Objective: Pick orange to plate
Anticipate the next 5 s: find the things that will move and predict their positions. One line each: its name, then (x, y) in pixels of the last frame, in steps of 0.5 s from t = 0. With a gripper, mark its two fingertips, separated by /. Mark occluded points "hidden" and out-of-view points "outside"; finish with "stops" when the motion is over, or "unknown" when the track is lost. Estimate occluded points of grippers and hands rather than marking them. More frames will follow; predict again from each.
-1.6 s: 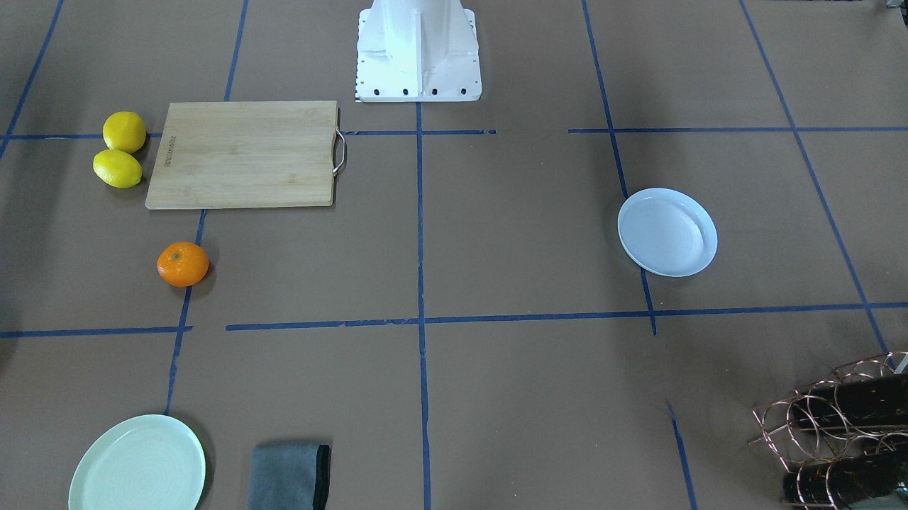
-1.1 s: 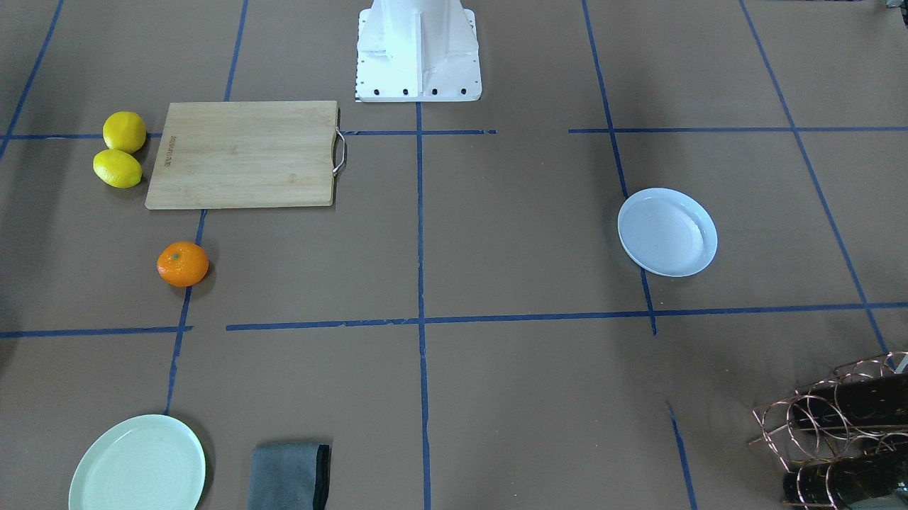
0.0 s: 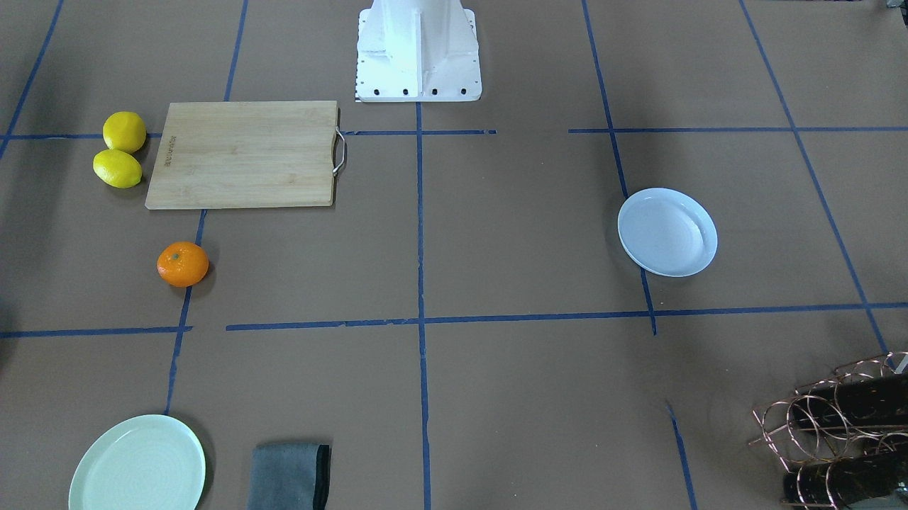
light blue plate: (667, 231) (667, 231) (667, 231) (667, 231) (667, 231) (667, 231) (667, 231) (664, 232) (662, 233) (602, 243) (527, 255)
robot's left gripper: outside outside/(872, 150) (845, 194)/(800, 179) (767, 215)/(736, 208) (720, 238)/(695, 235) (719, 241)/(694, 237) (721, 241)/(696, 238) (722, 242)/(698, 239) (709, 241)/(705, 240) (683, 235)/(682, 235) (612, 261)/(611, 261)

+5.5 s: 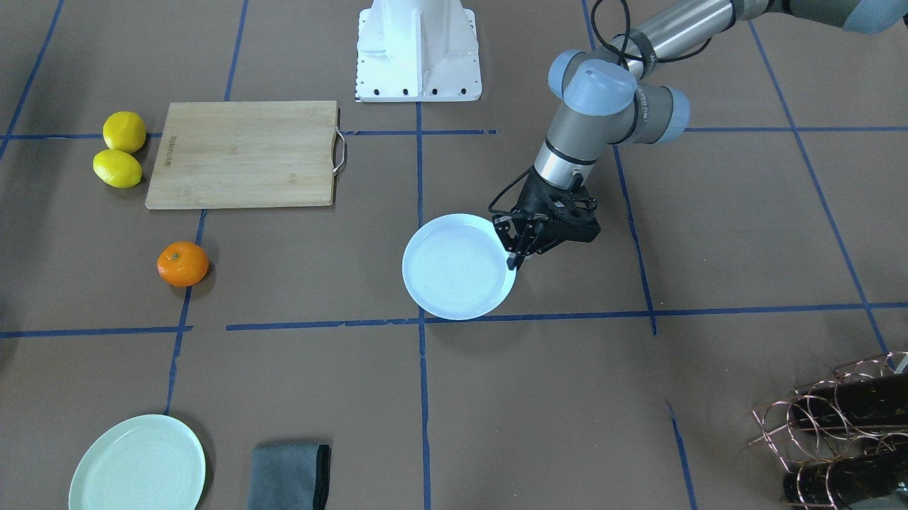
light blue plate: (458, 266) (443, 267) (428, 268) (417, 269) stops
robot's left gripper: (517, 266)/(516, 266) (475, 264)/(474, 264) (481, 259)/(456, 256) (553, 228)/(501, 212) (760, 225)/(699, 201) outside/(870, 189) outside outside stops

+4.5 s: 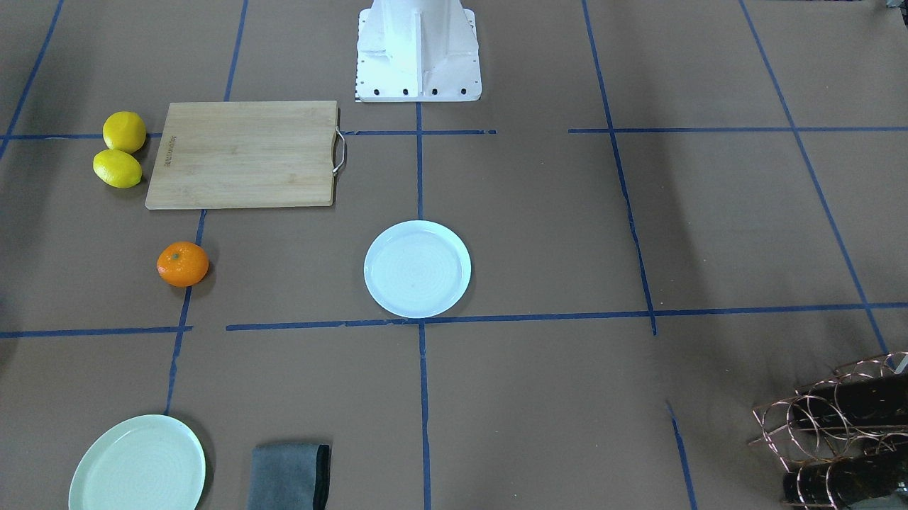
orange: (183, 264) (183, 264) (183, 264) (183, 264) (183, 264) (195, 264) (228, 264) (262, 264) (307, 265) (374, 269) (411, 269)
robot's right gripper: outside outside (95, 219)/(36, 237) (184, 234)/(130, 247) (199, 249)/(145, 262) (206, 256)/(153, 269) (208, 266)/(156, 278) (235, 270)/(190, 279) (340, 270)/(294, 272) (424, 284)/(380, 281) (432, 278)/(390, 276)

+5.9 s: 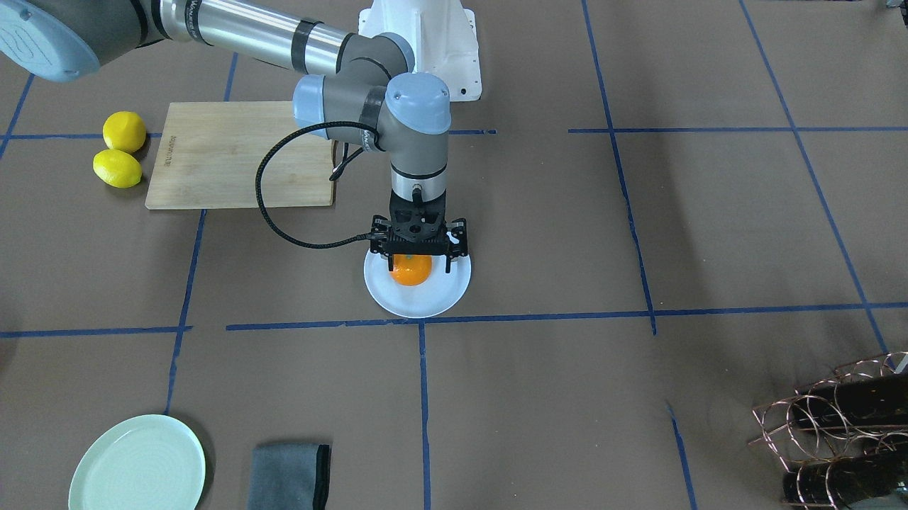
robot's right gripper: (444, 272)/(392, 270) (414, 281)/(356, 284) (257, 294)/(191, 310) (66, 283)/outside outside outside outside outside stops

